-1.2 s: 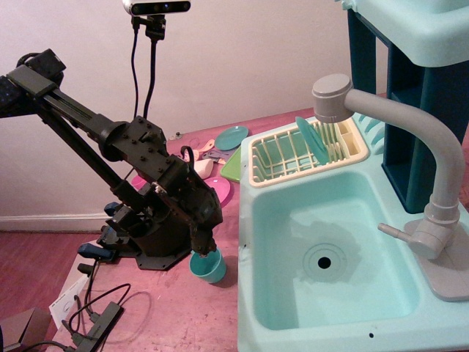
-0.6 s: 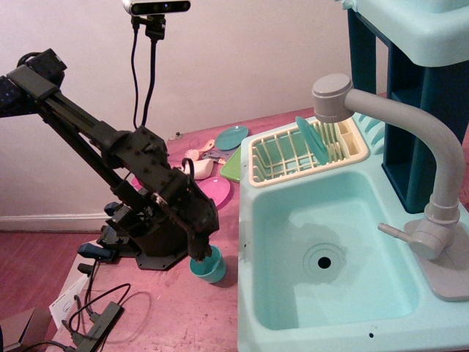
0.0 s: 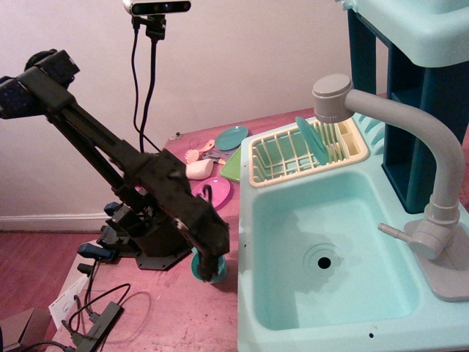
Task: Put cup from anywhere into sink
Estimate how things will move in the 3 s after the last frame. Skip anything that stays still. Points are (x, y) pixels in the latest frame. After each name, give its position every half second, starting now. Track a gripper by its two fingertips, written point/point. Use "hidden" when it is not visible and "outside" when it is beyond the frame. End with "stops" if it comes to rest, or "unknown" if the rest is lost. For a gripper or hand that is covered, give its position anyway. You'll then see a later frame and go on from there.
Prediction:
teal plastic cup: (209, 265) (210, 275) (210, 274) (225, 214) (275, 195) (298, 220) (301, 249)
black robot gripper: (206, 281)/(214, 273) (209, 290)/(214, 283) (207, 285)/(210, 281) (220, 224)/(223, 220) (273, 207)/(275, 202) (296, 234)/(298, 229) (294, 262)/(300, 252)

